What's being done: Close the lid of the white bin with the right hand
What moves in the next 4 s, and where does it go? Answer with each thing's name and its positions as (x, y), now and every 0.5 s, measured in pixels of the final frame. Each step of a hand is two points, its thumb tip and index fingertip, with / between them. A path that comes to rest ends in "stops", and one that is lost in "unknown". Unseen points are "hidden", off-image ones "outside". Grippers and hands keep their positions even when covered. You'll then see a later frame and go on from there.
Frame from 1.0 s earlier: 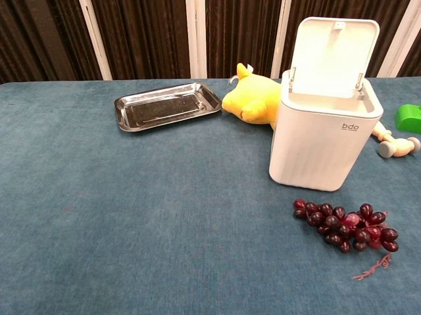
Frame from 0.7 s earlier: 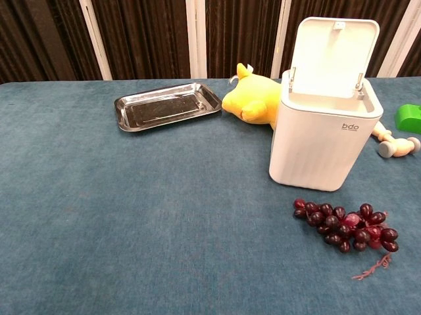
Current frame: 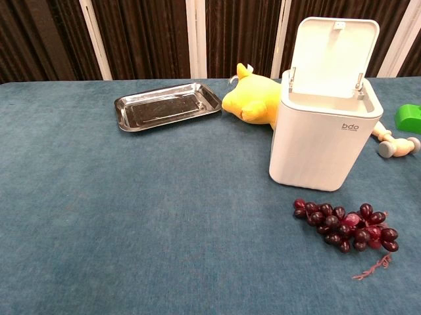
white bin lid: (332, 57) (332, 57) (332, 57) (332, 57) (334, 62) (334, 81) (330, 92) stops
right hand: outside outside (411, 3)/(395, 0) (379, 31)/(357, 20) (370, 43)/(343, 34) (384, 80)/(346, 77) (383, 110)/(344, 98) (385, 76)/(346, 60) (420, 45)/(410, 29)

